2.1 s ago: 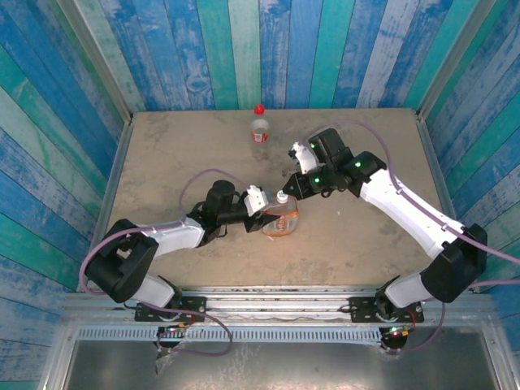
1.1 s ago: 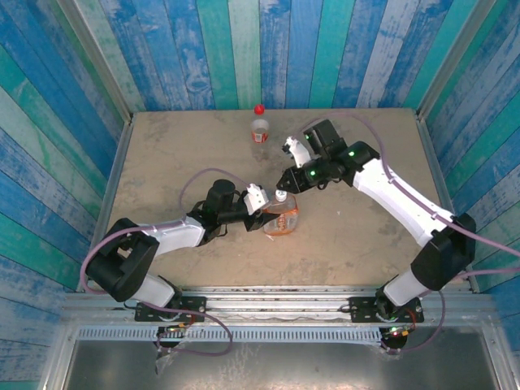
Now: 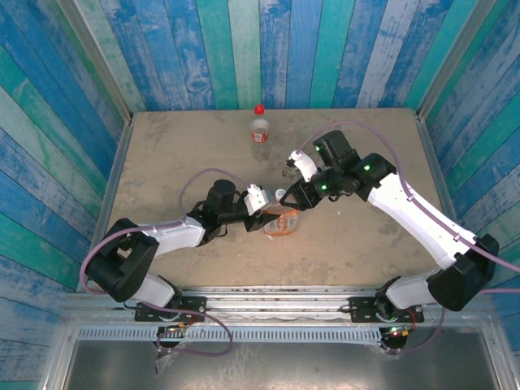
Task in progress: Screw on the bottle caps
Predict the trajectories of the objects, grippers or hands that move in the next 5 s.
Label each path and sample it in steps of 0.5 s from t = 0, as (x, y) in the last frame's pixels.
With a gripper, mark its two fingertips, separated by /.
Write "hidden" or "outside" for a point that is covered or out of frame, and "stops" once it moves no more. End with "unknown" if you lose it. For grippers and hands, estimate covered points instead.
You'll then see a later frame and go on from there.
white bottle cap: (281, 194) (280, 193) (280, 195) (279, 196) (278, 194) (278, 192) (280, 194) (282, 197) (285, 205) (285, 207) (283, 202)
robot's left gripper: (274, 201)/(279, 215) (272, 199)/(276, 214) (270, 200)/(274, 216) (270, 201)/(274, 217) (270, 201)/(274, 217) (269, 198)/(274, 214) (264, 190)/(271, 204) (268, 194)/(274, 209) (274, 207)/(277, 223) stops
robot's right gripper: (281, 202)/(292, 193) (290, 200)/(292, 181) (279, 201)/(278, 189) (277, 202)/(277, 191) (277, 203)/(277, 192) (277, 199)/(278, 190) (275, 188)/(283, 185) (283, 191)/(296, 178) (289, 209)/(287, 187) (286, 213)/(283, 199) (284, 212)/(282, 204)

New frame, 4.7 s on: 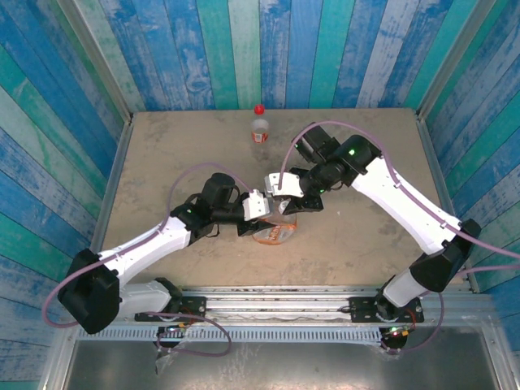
clear bottle with orange label: (275, 224) (271, 215) (268, 206) (265, 197) (272, 210) (277, 218) (277, 219) (273, 209) (266, 195) (272, 202) (277, 211)
white bottle cap: (285, 207) (282, 199) (279, 191) (276, 183) (281, 195) (284, 202) (284, 203) (282, 194) (277, 180) (281, 188) (286, 199)
robot's left gripper: (274, 209)/(276, 225) (273, 208)/(276, 224) (264, 185)/(271, 200) (260, 181)/(268, 194) (272, 200)/(276, 216) (275, 204)/(277, 220) (275, 204)/(277, 220) (270, 194)/(275, 210) (258, 179)/(266, 193) (265, 184)/(272, 199) (276, 199)/(279, 215)
robot's right gripper: (284, 213)/(281, 201) (283, 211)/(282, 202) (275, 186)/(282, 181) (272, 183)/(288, 175) (288, 207)/(287, 184) (286, 208)/(283, 193) (284, 208)/(282, 199) (281, 198)/(282, 189) (273, 180)/(281, 178) (285, 179)/(300, 162) (289, 210)/(287, 189)

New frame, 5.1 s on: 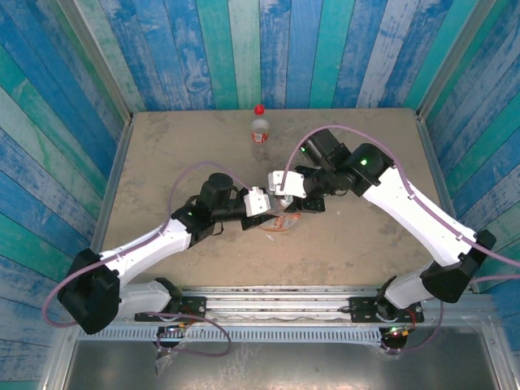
clear bottle with orange label: (278, 213) (279, 214) (260, 194) (269, 206) (277, 217) (279, 219) (279, 220) (277, 218) (275, 205) (274, 194) (277, 190)
white bottle cap: (287, 201) (287, 202) (275, 180) (280, 192) (285, 205) (286, 208) (286, 209) (285, 207) (285, 193) (281, 177) (277, 167)
robot's left gripper: (276, 199)/(279, 215) (276, 200)/(279, 216) (258, 177)/(266, 190) (254, 180)/(263, 193) (274, 204)/(278, 219) (276, 207)/(279, 223) (276, 207)/(279, 223) (275, 208)/(278, 224) (270, 186)/(277, 200) (267, 179)/(275, 193) (272, 176)/(280, 189)
robot's right gripper: (286, 210)/(284, 193) (285, 206)/(284, 197) (271, 177)/(278, 173) (268, 172)/(280, 170) (287, 196)/(290, 171) (287, 214)/(284, 199) (285, 214)/(283, 203) (284, 214)/(282, 204) (281, 187)/(286, 180) (278, 174)/(291, 171) (281, 170)/(297, 155)

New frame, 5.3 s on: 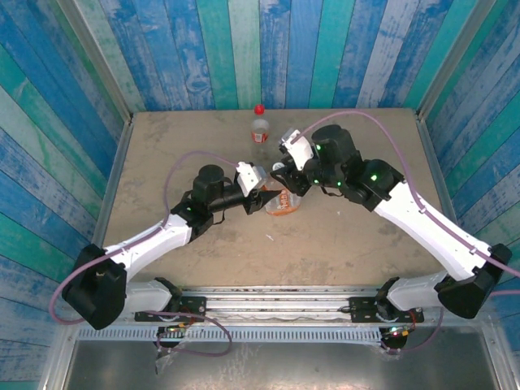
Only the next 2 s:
clear bottle with orange label: (281, 193) (288, 180) (295, 168) (301, 158) (302, 158)
white bottle cap: (279, 169) (287, 158) (295, 147) (302, 138) (306, 136)
robot's left gripper: (273, 177)/(280, 191) (265, 172)/(280, 197) (239, 185)/(260, 204) (230, 179)/(254, 195) (195, 165)/(224, 172)
robot's right gripper: (272, 173)/(282, 162) (276, 166)/(283, 160) (300, 135)/(307, 132) (294, 143)/(307, 136) (311, 133)/(341, 122)

